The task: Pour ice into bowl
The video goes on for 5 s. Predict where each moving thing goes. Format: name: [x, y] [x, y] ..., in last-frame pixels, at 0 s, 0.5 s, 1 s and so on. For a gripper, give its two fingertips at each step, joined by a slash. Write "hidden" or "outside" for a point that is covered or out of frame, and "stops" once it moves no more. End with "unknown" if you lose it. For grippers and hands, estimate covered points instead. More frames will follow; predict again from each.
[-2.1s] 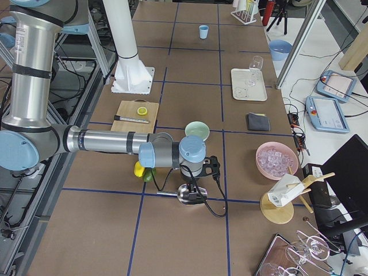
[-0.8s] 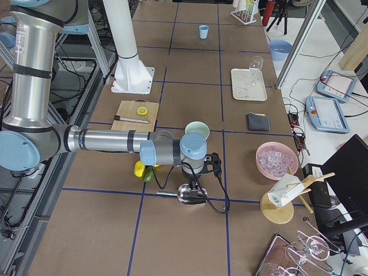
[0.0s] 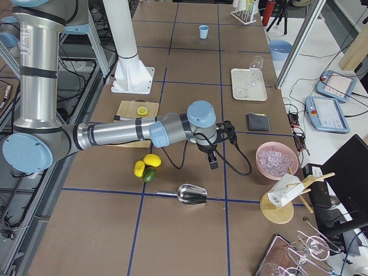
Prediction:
light green bowl: [197, 131] [197, 131] [197, 131] [198, 130] [199, 128] [203, 111] [206, 84] [202, 67] [201, 65] stops
robot's right gripper: [207, 147]/[213, 165] [204, 137]/[212, 154] [201, 129]/[206, 143] [201, 133]/[206, 144] [203, 135]/[204, 138] [207, 123]/[207, 123] [208, 87]/[208, 88] [202, 72]/[203, 72] [201, 69]/[201, 70] [202, 63]/[202, 69] [214, 61]/[216, 71]

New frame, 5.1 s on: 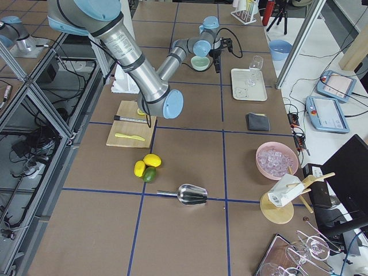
robot's left gripper: outside outside outside outside [209, 7]/[206, 11] [201, 17]/[200, 21] [198, 21]/[197, 26] [198, 25]/[198, 31] [199, 30]/[199, 36] [202, 29]/[202, 35] [203, 27]/[204, 33]
robot's right gripper: [216, 63]/[218, 73] [229, 92]/[237, 103] [225, 132]/[236, 146] [218, 146]/[228, 162] [216, 148]/[226, 164] stops

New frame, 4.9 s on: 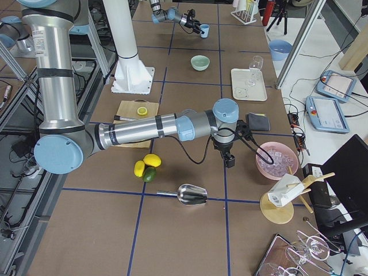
light blue cup: [204, 31] [204, 31] [205, 31] [206, 31] [207, 31] [208, 32] [209, 34] [211, 36] [210, 39] [208, 42] [206, 46]
robot's left gripper: [203, 27]/[204, 33] [204, 28]/[204, 34] [206, 28]/[206, 34] [207, 30]/[207, 36] [208, 31]/[209, 35] [210, 29]/[210, 34] [214, 29]/[212, 36] [215, 33]/[212, 41] [217, 36]/[213, 44] [215, 41]/[211, 49] [211, 44]/[207, 52]
robot's right gripper: [217, 149]/[226, 165] [217, 149]/[227, 166] [217, 149]/[227, 166] [218, 149]/[227, 166] [218, 149]/[227, 166] [218, 150]/[227, 166] [215, 157]/[222, 174] [214, 159]/[220, 177] [213, 161]/[220, 179] stops

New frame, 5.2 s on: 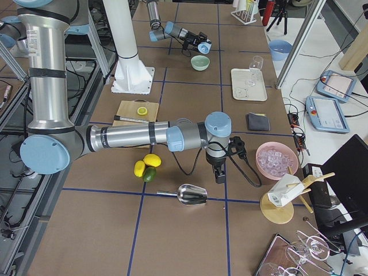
light blue cup: [205, 47] [205, 47] [205, 47] [204, 45] [204, 43] [203, 42] [202, 41] [202, 38] [204, 32] [204, 29] [205, 28]
robot's left gripper: [211, 44]/[207, 51] [210, 45]/[207, 51] [210, 45]/[207, 50] [210, 46]/[207, 50] [210, 42]/[207, 48] [208, 43]/[203, 51] [207, 43]/[202, 51] [207, 41]/[203, 47] [206, 37]/[204, 41] [207, 28]/[207, 32] [207, 28]/[207, 32]

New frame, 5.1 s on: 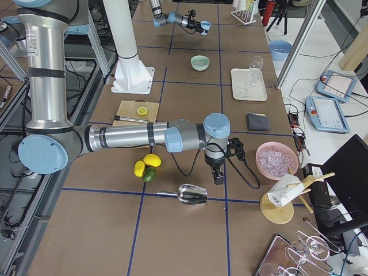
robot's left gripper: [207, 28]/[207, 32] [206, 29]/[207, 33] [206, 29]/[206, 33] [205, 27]/[206, 33] [205, 22]/[205, 27] [208, 17]/[207, 23] [215, 4]/[212, 13] outside outside outside outside
robot's right gripper: [211, 164]/[217, 182] [211, 164]/[217, 182] [211, 164]/[217, 182] [211, 164]/[217, 182] [211, 164]/[217, 182] [211, 163]/[217, 181] [215, 153]/[222, 170] [219, 136]/[228, 152] [216, 110]/[225, 124] [208, 81]/[215, 94] [201, 61]/[205, 72]

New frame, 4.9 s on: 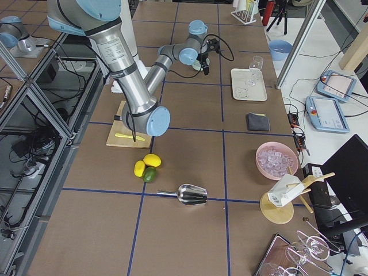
light green bowl: [200, 63] [200, 62] [200, 62] [200, 62] [202, 60] [202, 72] [199, 97] [196, 123] [194, 138] hidden hidden
robot's right gripper: [201, 64]/[206, 74] [203, 56]/[205, 64] [203, 64]/[203, 71] [199, 66]/[199, 69] [199, 64]/[199, 64] [206, 71]/[206, 72] [208, 96]/[208, 97] [199, 131]/[199, 132] [195, 149]/[196, 150] [199, 146]/[203, 156] [208, 162]/[214, 179]

